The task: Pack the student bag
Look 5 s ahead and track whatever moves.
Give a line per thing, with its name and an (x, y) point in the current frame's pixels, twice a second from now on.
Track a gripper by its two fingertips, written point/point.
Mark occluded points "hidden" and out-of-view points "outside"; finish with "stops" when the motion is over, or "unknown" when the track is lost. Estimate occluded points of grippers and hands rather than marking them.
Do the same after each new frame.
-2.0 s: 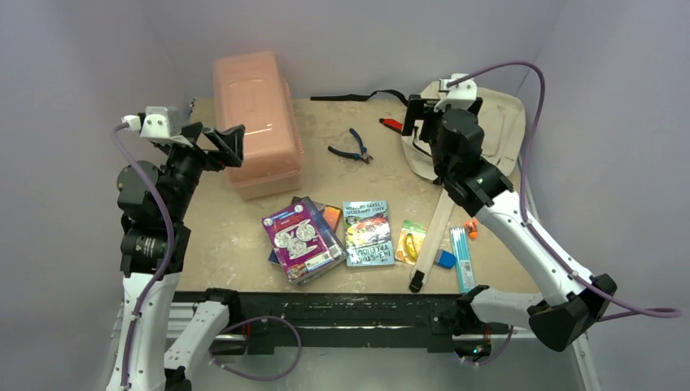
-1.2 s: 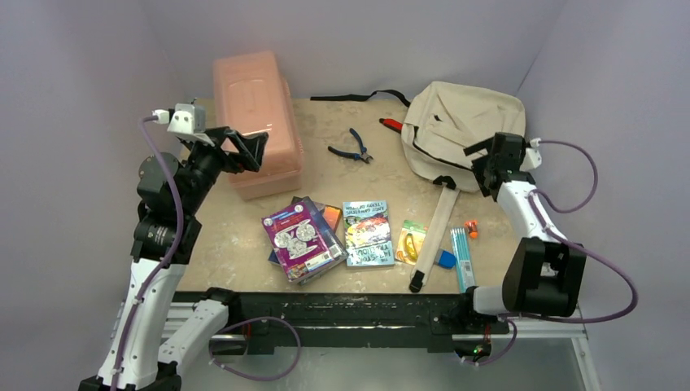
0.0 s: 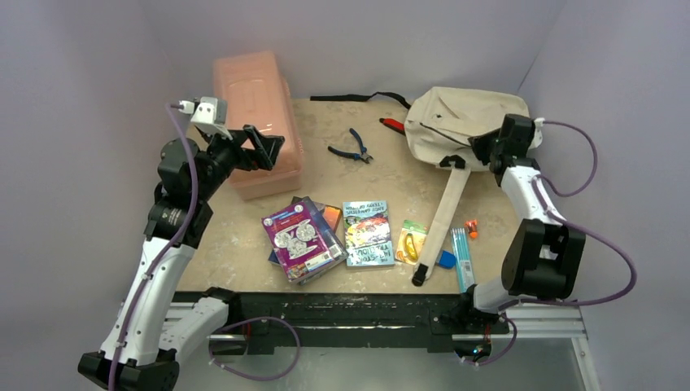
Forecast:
cream canvas backpack: (466, 130) (466, 112) (454, 78) (437, 95) (429, 103) (426, 111) (428, 115) (428, 122) (421, 128) (412, 137) (404, 136)
robot's left gripper: (252, 133)/(283, 137) (262, 136)/(291, 140) (280, 139)/(306, 145) (336, 112)/(361, 122) (372, 101)/(396, 110) (403, 106)/(423, 115) (425, 114)/(425, 114) (404, 104)/(428, 117) (414, 115)/(438, 129) (422, 117)/(422, 117) (413, 101)/(413, 101)
robot's right gripper: (471, 139)/(472, 140) (487, 82)/(487, 82) (465, 36)/(465, 36) (440, 66)/(440, 66) (440, 68)/(440, 68) (437, 76)/(437, 76) (438, 81)/(438, 81) (435, 87)/(435, 87) (430, 92)/(430, 92) (434, 94)/(453, 96) (449, 123)/(480, 127)

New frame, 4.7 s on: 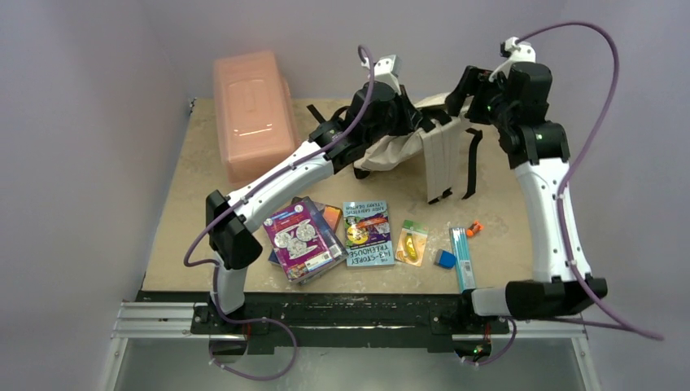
cream canvas backpack: (411, 136) (397, 136) (393, 136) (395, 134) (396, 133) (397, 132) (394, 131) (393, 130) (401, 129) stops
robot's left gripper: (420, 113)/(420, 113) (413, 98)/(413, 98) (414, 97)/(414, 97) (392, 95)/(410, 91) (366, 127)/(389, 131) (373, 149)/(392, 145) (384, 149)/(384, 149) (380, 148)/(380, 148) stops
robot's right gripper: (449, 97)/(478, 102) (418, 150)/(446, 147) (413, 146)/(431, 145) (426, 139)/(426, 139) (426, 135)/(426, 135) (423, 135)/(423, 135) (418, 140)/(448, 138) (405, 165)/(434, 164) (438, 163)/(443, 163) (418, 169)/(436, 171) (395, 172)/(406, 176)

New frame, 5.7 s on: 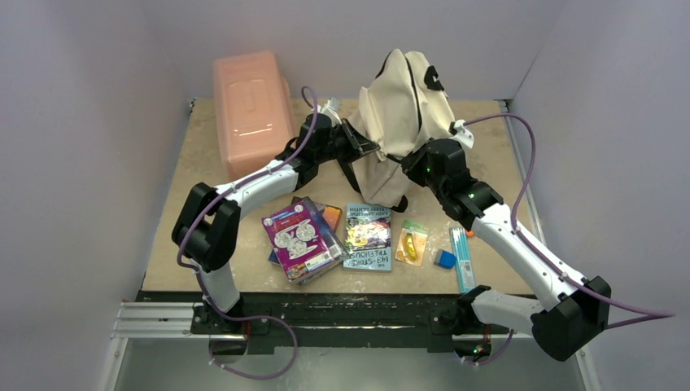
robot's left gripper: (378, 147)/(378, 147) (378, 148)/(378, 148) (381, 143)/(381, 143) (380, 147)/(380, 147) (379, 150)/(380, 150) (360, 164)/(379, 165) (392, 166)/(403, 169) (398, 160)/(407, 163) (406, 162)/(406, 162) (410, 104)/(410, 104) (389, 59)/(393, 54)
robot's right gripper: (404, 160)/(407, 162) (399, 165)/(400, 166) (399, 152)/(403, 153) (414, 159)/(441, 164) (421, 149)/(423, 149) (423, 147)/(423, 147) (420, 147)/(420, 147) (421, 146)/(421, 146) (421, 146)/(421, 146) (425, 140)/(425, 140) (430, 140)/(430, 140)

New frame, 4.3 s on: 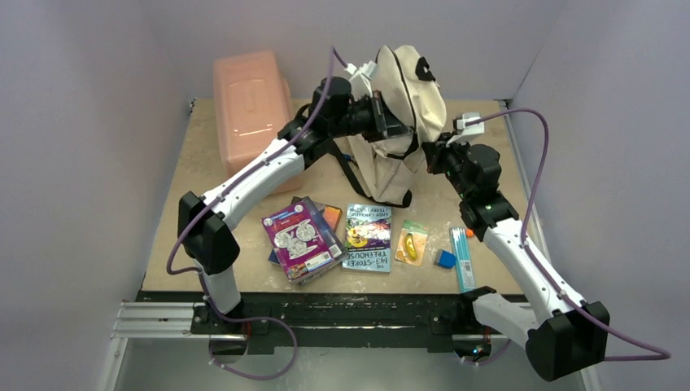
robot's left gripper: (411, 131)/(411, 131) (389, 39)/(389, 39) (383, 117)/(409, 119) (402, 138)/(418, 140) (411, 122)/(411, 122) (386, 80)/(386, 80) (387, 77)/(387, 77) (386, 81)/(386, 81) (384, 85)/(384, 85) (382, 84)/(382, 84) (352, 58)/(352, 58)
robot's right gripper: (425, 143)/(425, 143) (434, 143)/(434, 143) (427, 141)/(427, 141) (425, 142)/(425, 142) (425, 141)/(425, 141) (421, 142)/(427, 141) (406, 128)/(432, 121) (387, 103)/(400, 99) (385, 104)/(394, 100) (388, 101)/(388, 101) (404, 115)/(404, 115)

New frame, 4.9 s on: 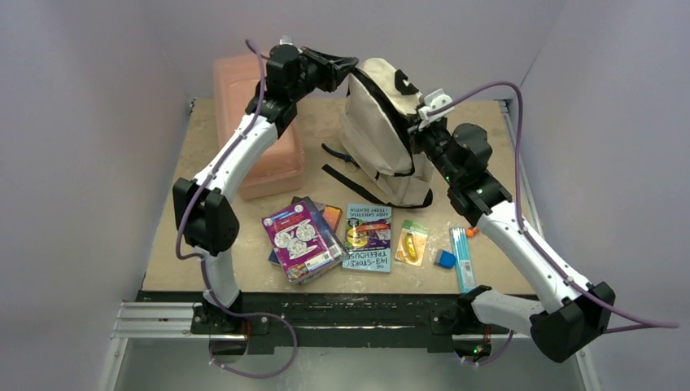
cream canvas backpack: (389, 132) (390, 134) (391, 134) (395, 132) (403, 133) (410, 135) (416, 139) (425, 140) (452, 120) (486, 92) (483, 115)
robot's left gripper: (355, 59)/(355, 59) (342, 73)/(342, 73) (346, 86)/(346, 86) (351, 74)/(351, 74) (359, 78)/(359, 78) (361, 83)/(361, 83) (354, 100)/(357, 81) (354, 102)/(375, 88) (347, 124)/(372, 117) (339, 138)/(364, 137) (343, 153)/(368, 153)
robot's right gripper: (404, 115)/(404, 115) (416, 111)/(416, 111) (416, 110)/(416, 110) (395, 104)/(416, 94) (410, 81)/(410, 81) (421, 84)/(421, 84) (433, 88)/(433, 88) (436, 79)/(436, 79) (495, 23)/(495, 23) outside (525, 72)/(525, 72)

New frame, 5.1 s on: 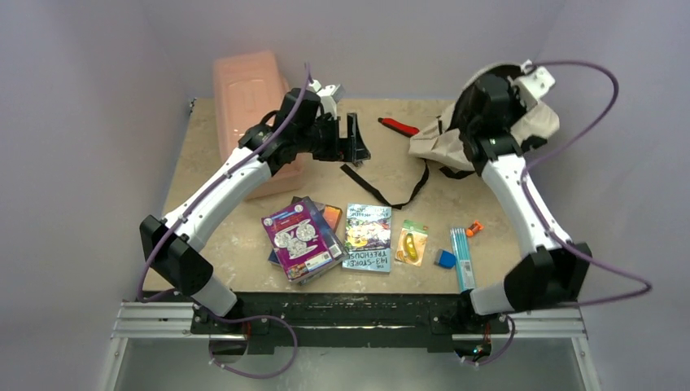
cream canvas backpack: (485, 125) (464, 157) stops
robot's left gripper: (345, 155)/(369, 156) (345, 159)/(368, 159) (336, 163)/(360, 163) (277, 206)/(305, 203) (259, 249)/(288, 235) (271, 258)/(295, 242) (270, 260)/(292, 242) (274, 260)/(295, 243) (282, 262)/(298, 248) (283, 259)/(290, 253) (281, 252)/(284, 250)
robot's right gripper: (525, 100)/(525, 100) (481, 176)/(481, 176) (474, 168)/(499, 186) (362, 187)/(388, 182) (315, 235)/(330, 229) (316, 242)/(326, 237) (316, 241)/(324, 238) (316, 241)/(323, 238) (315, 243)/(322, 240) (314, 243)/(321, 240) (311, 264)/(323, 234)

